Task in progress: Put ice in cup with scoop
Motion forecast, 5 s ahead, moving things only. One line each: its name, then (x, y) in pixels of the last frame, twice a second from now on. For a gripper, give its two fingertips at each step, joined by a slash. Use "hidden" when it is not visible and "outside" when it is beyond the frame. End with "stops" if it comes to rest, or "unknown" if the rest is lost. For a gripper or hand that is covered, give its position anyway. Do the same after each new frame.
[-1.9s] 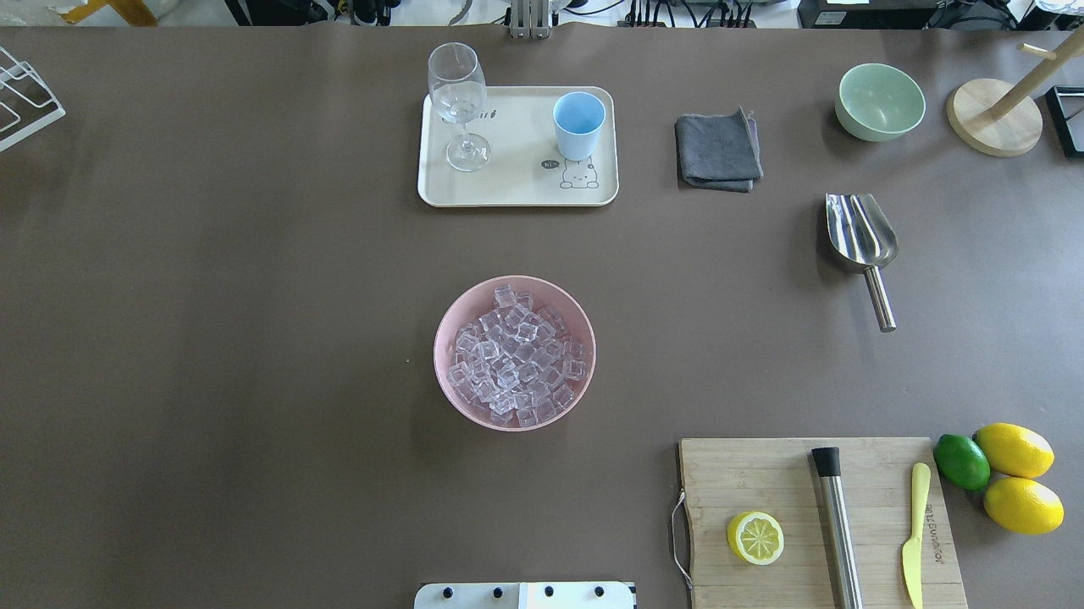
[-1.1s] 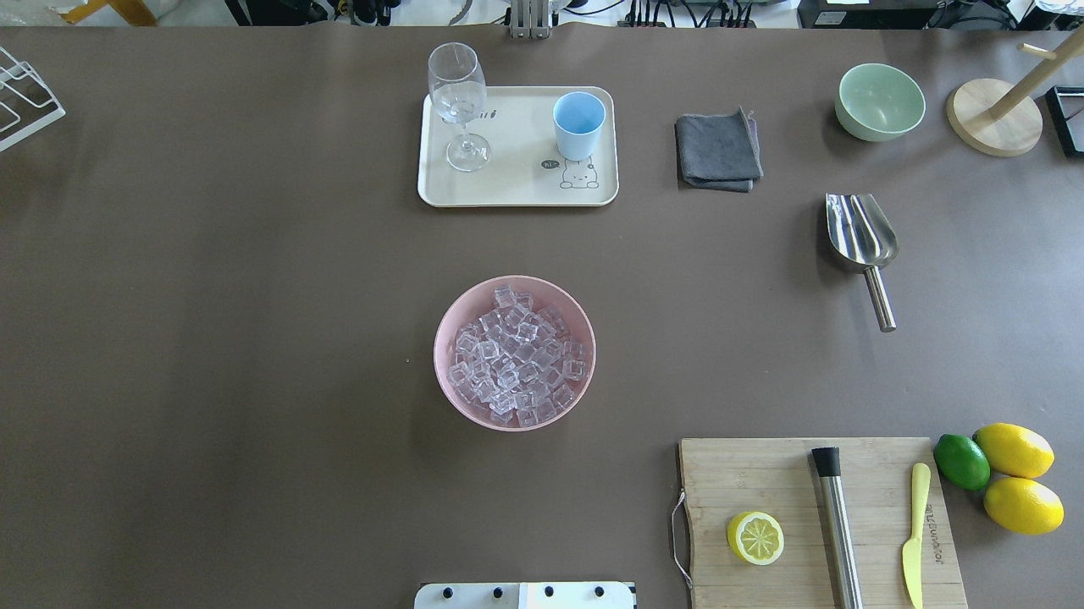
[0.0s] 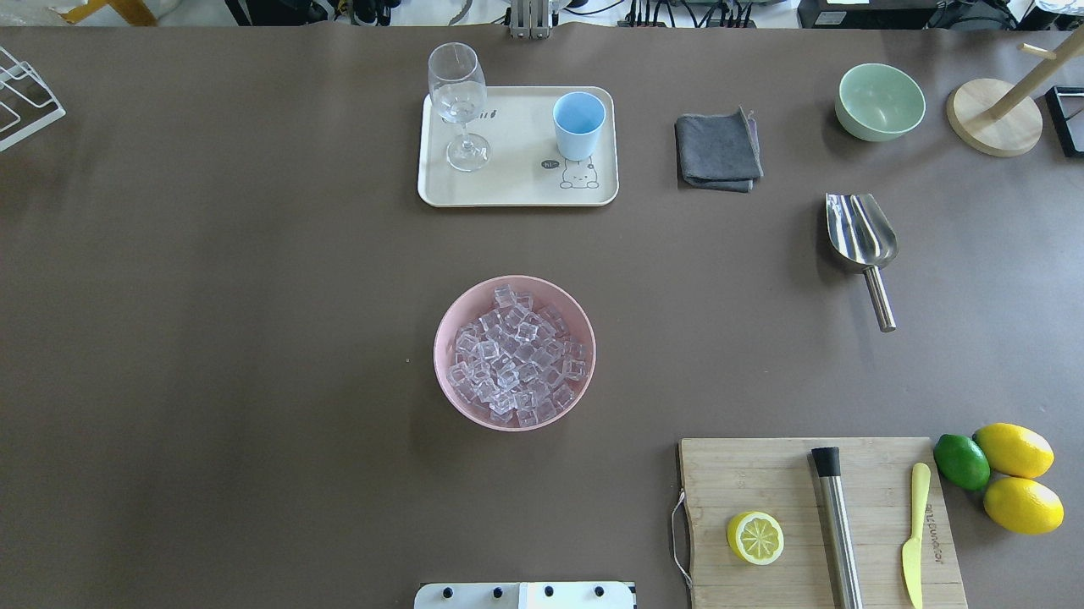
metal ice scoop: (864, 245) (864, 245) (864, 245) (864, 245) (864, 245) (864, 245) (864, 245) (865, 244) (872, 234) (879, 224) (880, 210)
robot's left gripper: outside outside (14, 251)/(48, 278) (87, 253)/(115, 284) (164, 255)/(185, 292) (240, 274)/(252, 319) (295, 288)/(303, 341) (338, 298)/(344, 358) (369, 306)/(374, 371) (391, 321)/(395, 386) (401, 322)/(403, 384)
robot's right gripper: outside outside (1026, 259)/outside (932, 280)/(998, 287) (881, 275)/(945, 276) (837, 294)/(896, 290) (838, 303)/(895, 299) (858, 313)/(895, 311) (869, 313)/(883, 312) (890, 301)/(905, 299) (904, 291)/(918, 286)

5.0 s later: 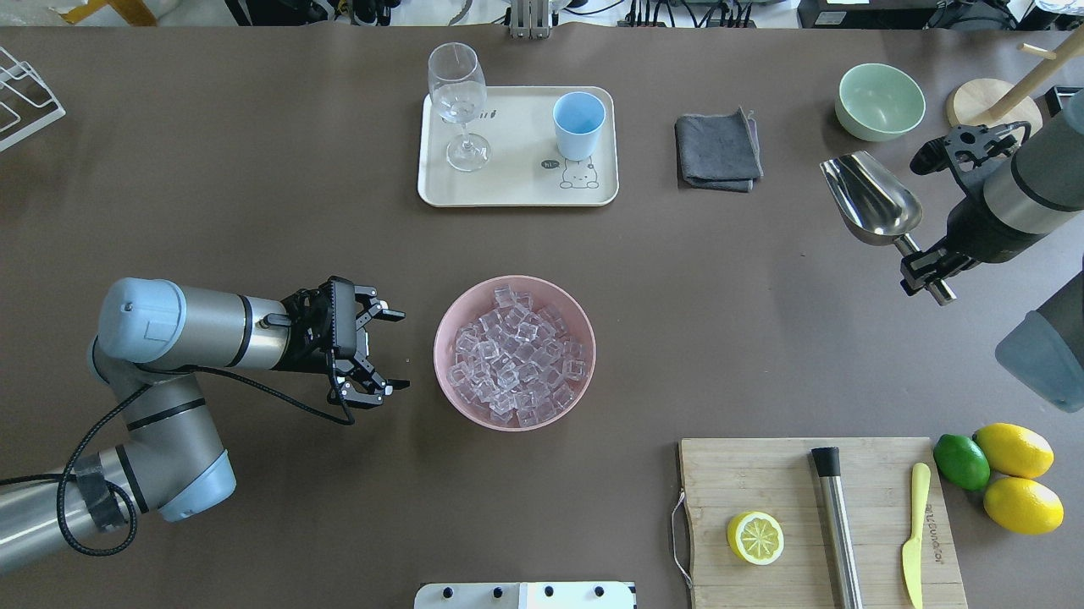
metal ice scoop: (879, 208) (858, 189) (840, 180) (809, 200) (776, 223) (743, 246) (675, 273) (651, 284) (651, 286) (652, 289) (631, 302)
robot's left gripper: (401, 322)/(404, 384) (412, 313)/(415, 375) (419, 309)/(424, 371) (438, 321)/(446, 381) (447, 330)/(454, 390) (450, 339)/(456, 400) (457, 342)/(462, 403) stops
robot's right gripper: (904, 290)/(918, 285) (896, 271)/(908, 263) (877, 256)/(888, 246) (890, 282)/(897, 267) (877, 286)/(881, 269) (836, 260)/(834, 243) (755, 270)/(751, 254) (768, 281)/(763, 265) (741, 284)/(737, 268) (735, 285)/(731, 269) (726, 300)/(722, 284)

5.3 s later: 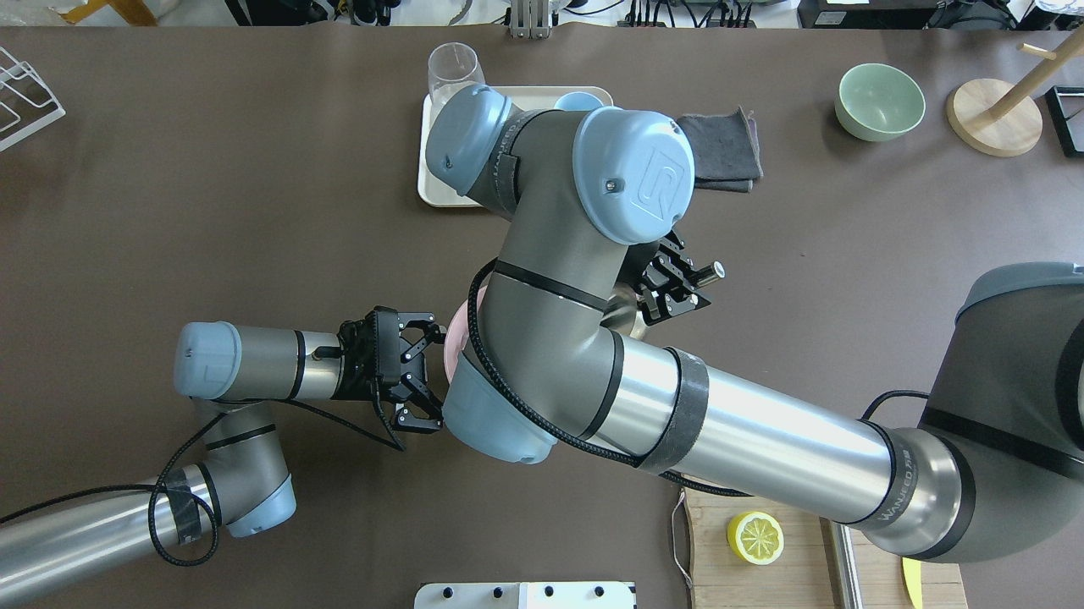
metal ice scoop: (613, 313) (608, 316) (595, 328) (582, 341) (591, 339) (605, 335) (595, 331) (575, 331) (565, 334) stops
robot's right gripper: (703, 305)/(700, 289) (686, 320)/(684, 304) (677, 331)/(676, 315) (689, 331)/(686, 315) (708, 325)/(704, 308) (712, 317)/(709, 301) (691, 313)/(689, 297) (661, 317)/(661, 302) (660, 334)/(660, 318) (657, 348)/(658, 332) (644, 355)/(646, 340)

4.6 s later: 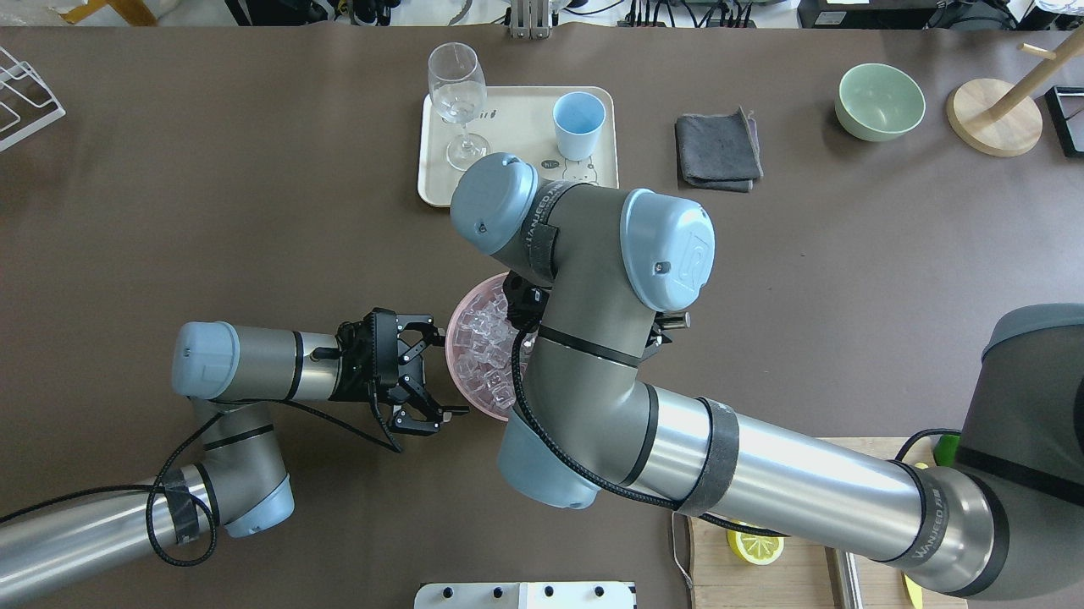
metal ice scoop: (562, 340) (558, 340) (552, 338) (540, 324) (531, 315) (522, 305) (515, 298) (521, 262) (562, 176) (604, 112) (628, 112)
pink bowl of ice: (525, 347) (522, 339) (519, 332) (510, 321) (509, 317) (507, 313) stops
clear ice cubes: (500, 340) (498, 330) (496, 320) (493, 307) (488, 299) (484, 291) (481, 284) (511, 264) (560, 188) (601, 127) (622, 124)
robot's left gripper: (457, 344)/(461, 405) (448, 326)/(454, 386) (444, 320)/(451, 379) (445, 322)/(451, 381) (446, 324)/(451, 383) (446, 325)/(451, 383) (445, 325)/(450, 384) (445, 325)/(450, 384) (432, 317)/(437, 375) (392, 296)/(399, 354) (303, 243)/(318, 296)
robot's right gripper: (653, 350)/(654, 335) (647, 357)/(648, 342) (643, 359)/(646, 344) (631, 355)/(635, 340) (617, 354)/(622, 340) (597, 350)/(603, 336) (585, 344)/(592, 330) (600, 311)/(607, 298) (626, 257)/(635, 245) (668, 200)/(677, 190) (688, 198)/(699, 189)

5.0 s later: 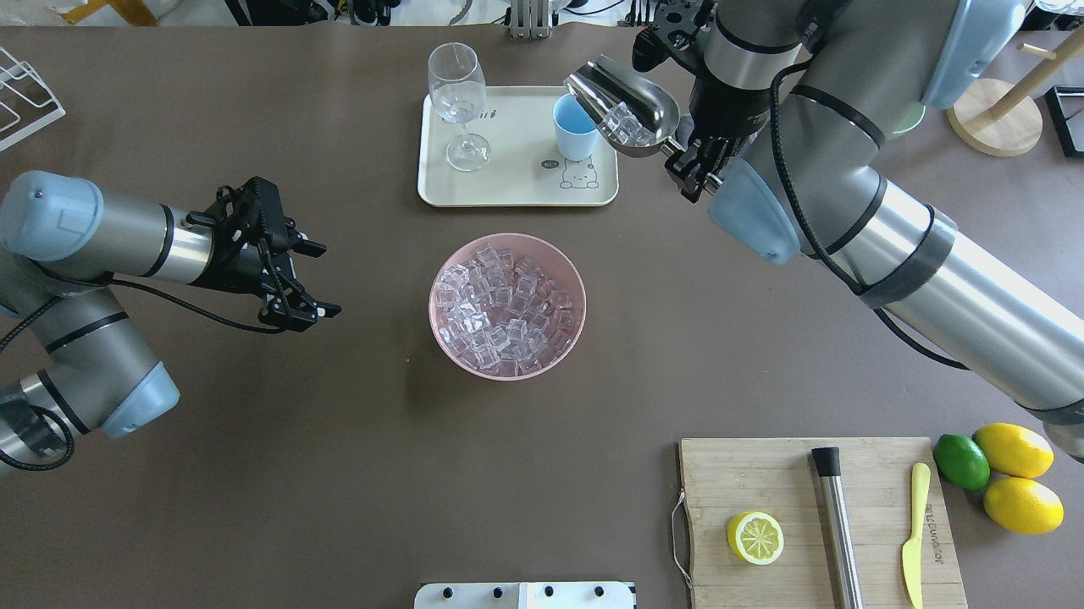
metal ice scoop: (630, 112) (630, 121) hidden hidden (628, 118) (630, 117) (632, 115) (659, 98) (702, 97) (783, 135) (830, 175)
clear ice cubes: (623, 124) hidden hidden hidden (598, 122) hidden hidden hidden hidden hidden hidden
robot's left gripper: (297, 239)/(313, 292) (226, 220)/(255, 263) (154, 209)/(194, 245) (52, 211)/(98, 239) outside outside outside stops
robot's right gripper: (688, 198)/(699, 189) (685, 194)/(697, 185) (691, 191)/(703, 183) (682, 181)/(695, 173) (677, 172)/(689, 164) (683, 169)/(695, 160) (688, 165)/(701, 156) (726, 145)/(738, 136) (799, 165)/(813, 156) (844, 238)/(861, 233) (862, 281)/(878, 278)

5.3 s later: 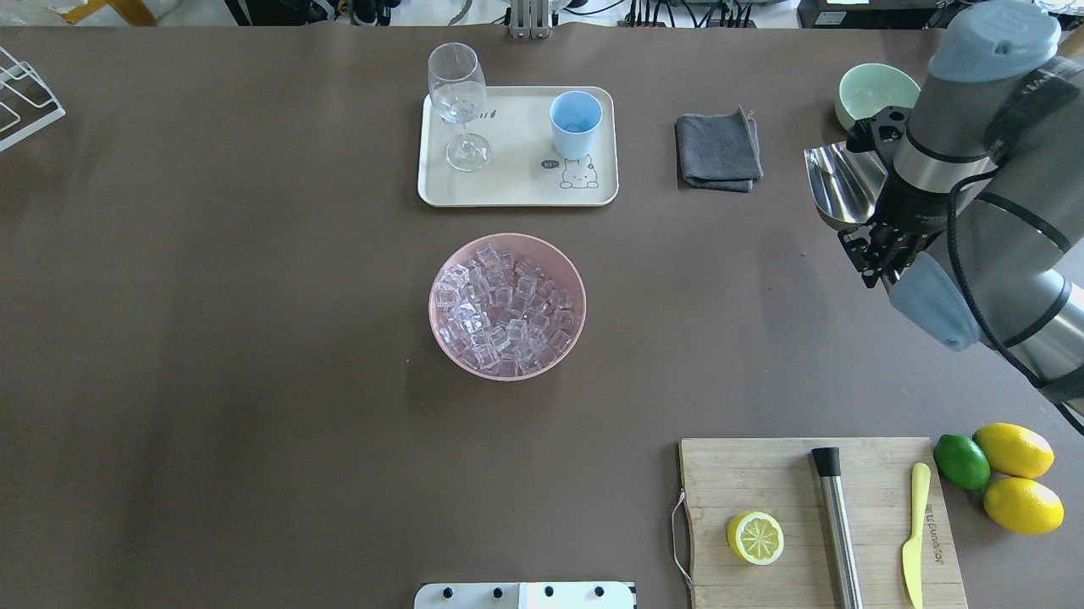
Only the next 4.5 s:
metal ice scoop: (849, 198) (861, 228) (859, 252) (853, 269) (851, 278) stops
robot's right gripper: (872, 295)/(888, 293) (857, 310)/(872, 311) (853, 330)/(868, 332) (846, 350)/(861, 351) (831, 350)/(875, 352) (820, 318)/(885, 322) (957, 211)/(1021, 201) outside outside outside

